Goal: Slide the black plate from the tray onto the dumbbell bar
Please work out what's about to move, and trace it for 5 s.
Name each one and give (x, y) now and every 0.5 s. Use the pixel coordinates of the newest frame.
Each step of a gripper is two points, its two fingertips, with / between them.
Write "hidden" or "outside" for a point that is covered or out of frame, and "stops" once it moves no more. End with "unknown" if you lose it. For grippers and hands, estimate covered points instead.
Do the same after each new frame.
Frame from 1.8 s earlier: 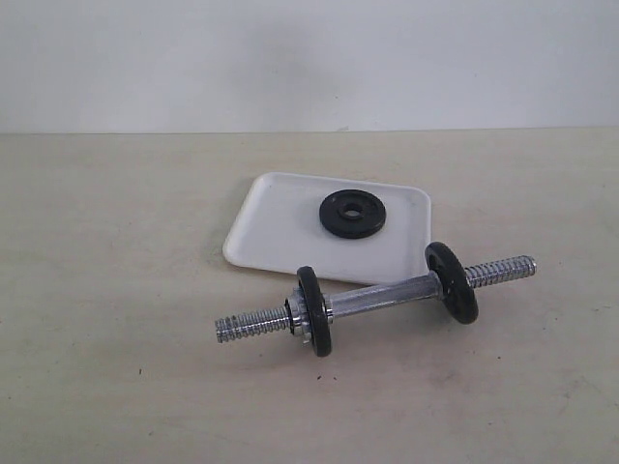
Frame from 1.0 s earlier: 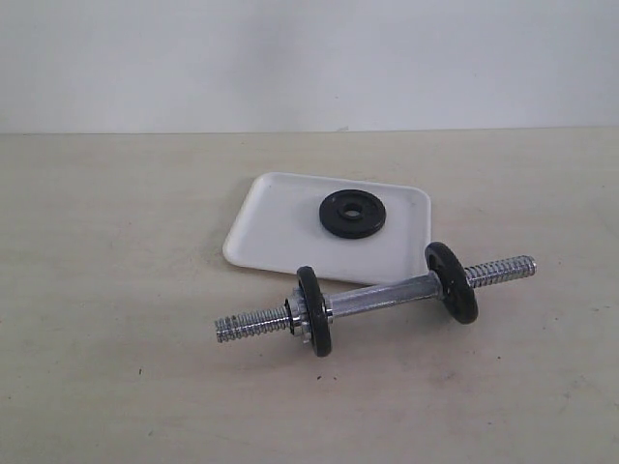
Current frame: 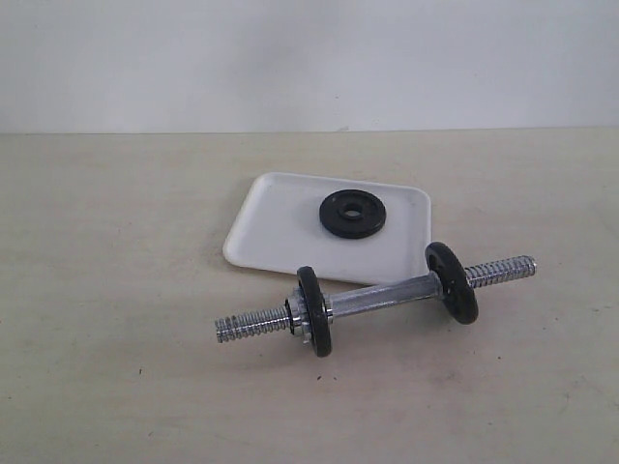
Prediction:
robot's left gripper: outside outside outside outside outside (190, 133)/(211, 178) (344, 183)/(379, 231) (396, 250)/(427, 297) (380, 282)/(405, 330) (390, 277)/(420, 322) (389, 290)/(419, 334)

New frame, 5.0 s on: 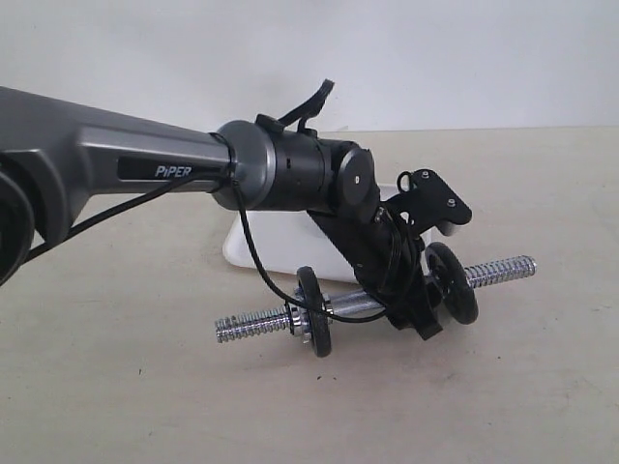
chrome dumbbell bar with two black plates: (379, 297) (379, 297) (387, 314) (396, 332) (398, 342) (399, 344) (399, 344) (397, 341) (395, 335) (391, 328) (386, 320)
robot's left gripper: (389, 290)/(419, 334) (395, 278)/(427, 321) (400, 305)/(436, 345) (427, 326)/(461, 371) (430, 343)/(455, 379) (429, 349)/(453, 385) (412, 348)/(432, 386) (413, 346)/(433, 383) (418, 353)/(429, 373) (453, 349)/(466, 367) (445, 349)/(457, 369)

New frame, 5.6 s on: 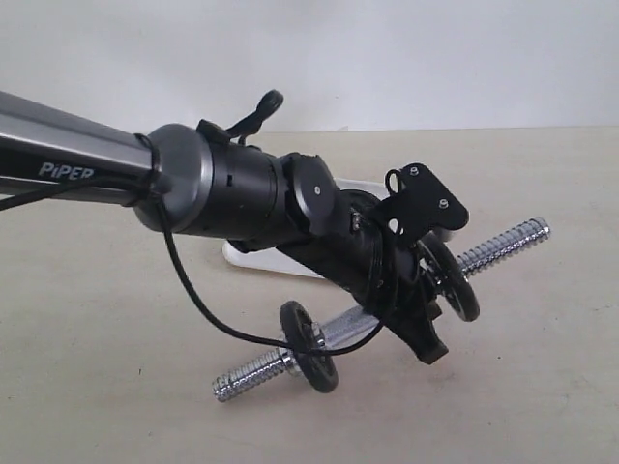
chrome dumbbell bar with two black plates: (380, 311) (334, 308) (273, 286) (219, 285) (177, 257) (157, 231) (147, 261) (135, 292) stops
robot's left gripper: (420, 297)/(433, 316) (370, 284)/(384, 302) (310, 253)/(325, 269) (258, 250)/(274, 264) (212, 225)/(228, 236) (186, 198)/(203, 210) (185, 222)/(200, 234) (174, 259)/(188, 272) (179, 263)/(193, 278) stops
robot's right gripper: outside outside outside outside outside outside outside outside (574, 163)/(574, 163) (521, 114)/(521, 114) (414, 71)/(414, 71)

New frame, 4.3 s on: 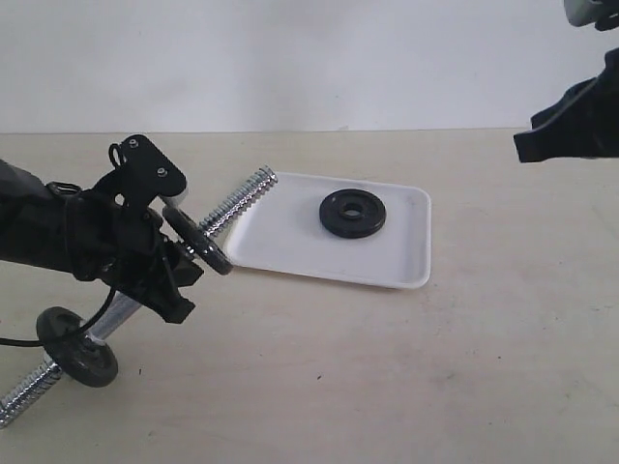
robot's right gripper: (540, 126)/(540, 126) (437, 101)/(437, 101) (349, 142)/(360, 138) (318, 186)/(387, 174) (327, 193)/(395, 179) (314, 219)/(380, 202) (329, 208)/(394, 185) (322, 216)/(387, 197) (323, 224)/(387, 204) (318, 224)/(382, 205) (316, 223)/(381, 204)

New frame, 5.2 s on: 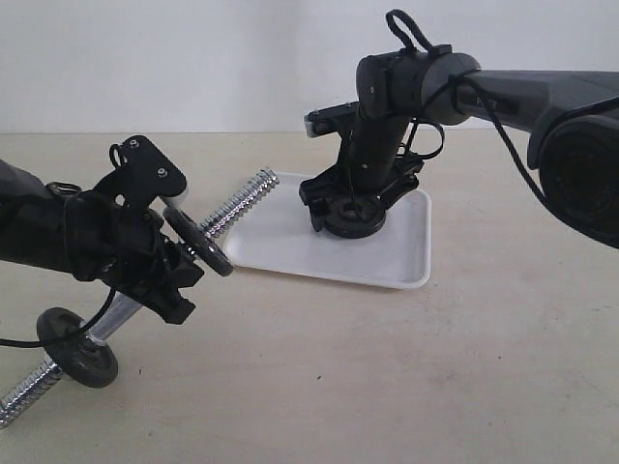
black weight plate: (352, 214) (352, 214) (352, 215) (353, 215) (354, 216) (356, 219) (357, 222) (362, 228) stops
robot's right gripper: (318, 223)/(382, 203) (322, 228)/(385, 207) (324, 233)/(388, 212) (328, 239)/(393, 219) (318, 228)/(383, 209) (320, 225)/(380, 209) (326, 232)/(382, 217) (334, 245)/(392, 229) (335, 252)/(403, 233) (336, 253)/(404, 234) (330, 247)/(398, 229)

